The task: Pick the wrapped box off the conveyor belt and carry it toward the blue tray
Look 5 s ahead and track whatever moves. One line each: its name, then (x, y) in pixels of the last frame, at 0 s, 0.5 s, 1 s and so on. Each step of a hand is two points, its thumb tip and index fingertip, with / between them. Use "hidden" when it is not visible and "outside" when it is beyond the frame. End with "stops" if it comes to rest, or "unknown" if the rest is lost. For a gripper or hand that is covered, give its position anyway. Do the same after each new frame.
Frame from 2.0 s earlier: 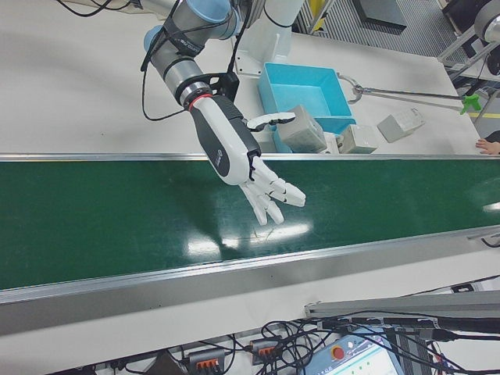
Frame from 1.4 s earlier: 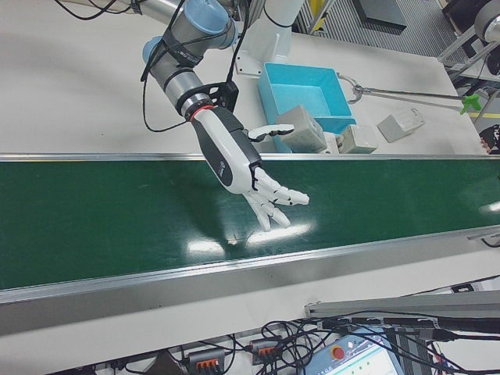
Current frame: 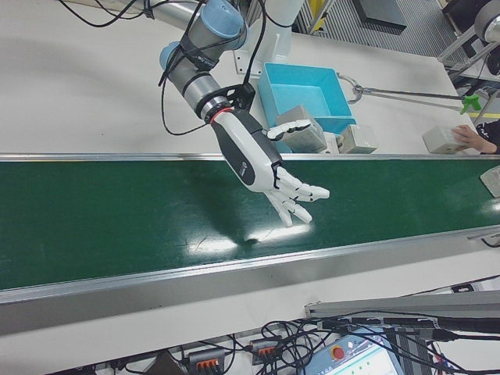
large plastic-wrapped white box: (498, 180) (495, 178) (492, 177) (488, 176) (484, 175) (479, 174) (471, 174) (464, 174) (456, 174) (447, 175) (439, 175)
white five-fingered robot hand: (309, 123)/(328, 194) (309, 124)/(328, 193) (310, 125)/(328, 194) (311, 126)/(329, 196) (313, 127)/(330, 198) (316, 129)/(333, 200) (323, 132)/(341, 201) (330, 135)/(349, 201) (336, 136)/(356, 200) (341, 135)/(362, 199) (347, 134)/(368, 197)
human hand: (456, 149)/(454, 138) (475, 149)/(472, 142) (488, 149)/(483, 145) stops

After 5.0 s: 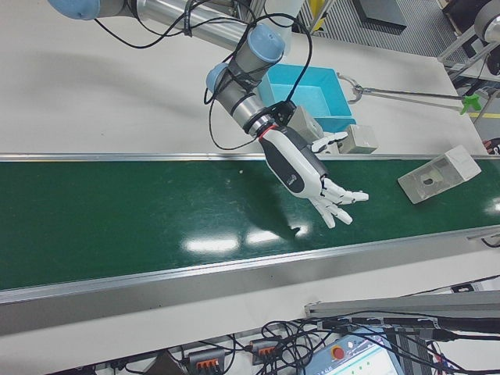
large plastic-wrapped white box: (439, 175) (429, 175) (420, 175) (410, 175) (402, 175) (394, 176) (388, 173) (391, 143) (386, 123) (371, 114) (356, 106)
white five-fingered robot hand: (347, 134)/(368, 197) (349, 133)/(369, 194) (350, 135)/(371, 194) (351, 143)/(371, 200) (366, 146)/(386, 201) (380, 148)/(402, 200) (393, 148)/(416, 196) (387, 118)/(415, 160) (382, 96)/(411, 140) (377, 82)/(404, 136) (372, 68)/(397, 132)

